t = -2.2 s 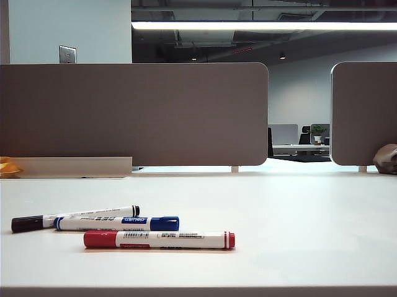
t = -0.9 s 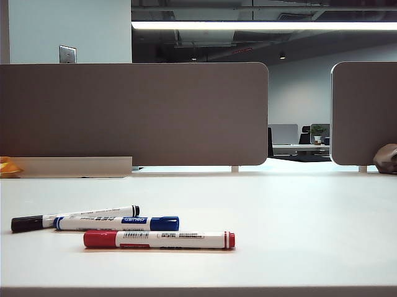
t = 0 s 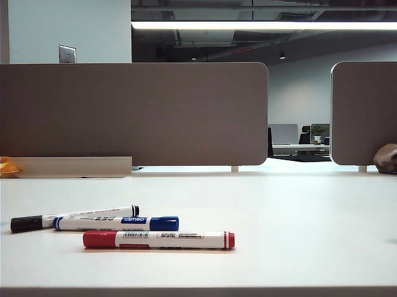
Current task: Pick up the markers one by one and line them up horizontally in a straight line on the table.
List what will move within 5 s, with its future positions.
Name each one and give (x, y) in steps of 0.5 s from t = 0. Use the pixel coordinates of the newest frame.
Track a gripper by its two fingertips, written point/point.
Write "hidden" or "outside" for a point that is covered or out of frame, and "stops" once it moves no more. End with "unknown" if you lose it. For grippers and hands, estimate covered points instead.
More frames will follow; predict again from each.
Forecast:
robot's left gripper: outside (19, 76)/(20, 75) (11, 86)/(12, 85) (16, 92)/(17, 90) (10, 78)/(11, 76) (6, 75)/(8, 73) (6, 72)/(7, 70) stops
robot's right gripper: outside (230, 78)/(230, 79) (213, 141)/(215, 143) (209, 179)/(211, 180) (198, 219)/(200, 217) (198, 254)/(201, 250) (217, 253)/(219, 249) (226, 228)/(223, 218) (224, 225)/(220, 214) (193, 224)/(189, 214) (182, 252)/(179, 239)

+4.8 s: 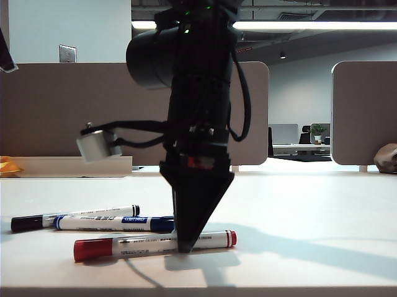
red-capped marker: (155, 245) (169, 239) (207, 233) (246, 227) (250, 222) (247, 224) (241, 224) (242, 224) (240, 226) (245, 225) (246, 225)
robot's left gripper: (5, 71)/(6, 69) (5, 71)/(6, 69) outside outside outside outside outside outside (4, 68)/(5, 67) stops
robot's right gripper: (184, 251)/(180, 238) (180, 247)/(178, 241) (238, 238)/(235, 233) (273, 234)/(270, 231) (268, 230)/(266, 226) (267, 233)/(264, 228) (266, 235)/(260, 227) (264, 234)/(259, 226) (263, 237)/(258, 228) (270, 236)/(263, 225) (267, 235)/(260, 224)

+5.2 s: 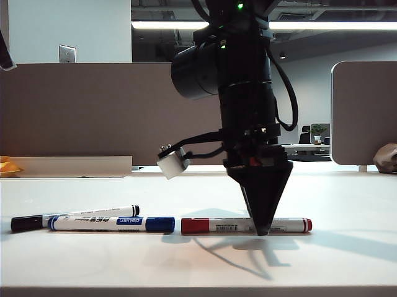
black-capped marker: (75, 218) (75, 218) (75, 218) (75, 218) (75, 218) (75, 218) (75, 218) (75, 218) (76, 218) (87, 210) (99, 205)
robot's left gripper: (4, 68)/(5, 67) (4, 68)/(5, 67) (8, 69)/(9, 68) (12, 81)/(13, 80) outside outside outside outside outside outside outside
robot's right gripper: (264, 234)/(258, 224) (261, 232)/(255, 221) (189, 145)/(190, 141) (152, 98)/(155, 96) (143, 153)/(147, 150) (122, 161)/(127, 159) (104, 190)/(113, 186) (109, 203)/(118, 198) (112, 218)/(121, 211) (130, 218)/(134, 213) (165, 215)/(173, 205)

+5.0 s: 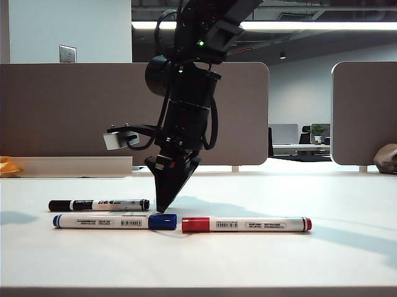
black-capped marker: (99, 205) (98, 205) (97, 206) (97, 206) (96, 207) (95, 207) (111, 191) (142, 146) (161, 97) (216, 101) (295, 139)
robot's right gripper: (165, 215)/(170, 209) (156, 208)/(163, 200) (116, 177)/(125, 173) (110, 196)/(119, 191) (109, 205)/(115, 202) (109, 213)/(115, 210) (122, 210)/(125, 208) (157, 146)/(160, 145) (173, 100)/(175, 100) (227, 88)/(229, 88) (310, 145)/(309, 143)

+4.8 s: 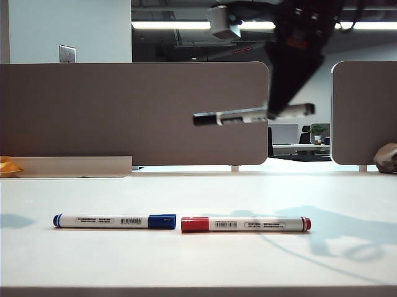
black-capped marker: (254, 114) (327, 156) (361, 173) (380, 174) (396, 201) (392, 204) (387, 221) (389, 228) stops
robot's left gripper: outside (6, 17)/(9, 13) outside outside stops
robot's right gripper: (269, 117)/(270, 116) (353, 154)/(352, 151) (388, 173)/(386, 170) outside outside outside outside outside outside outside outside

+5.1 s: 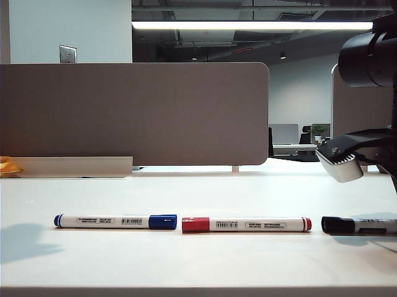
black-capped marker: (391, 226) (388, 225) (388, 224) (387, 224) (386, 223) (386, 224) (389, 226) (386, 225) (384, 224) (383, 223) (380, 221)
robot's right gripper: outside outside outside outside outside/(393, 220) outside outside/(375, 200) (341, 144)/(341, 143) outside outside outside

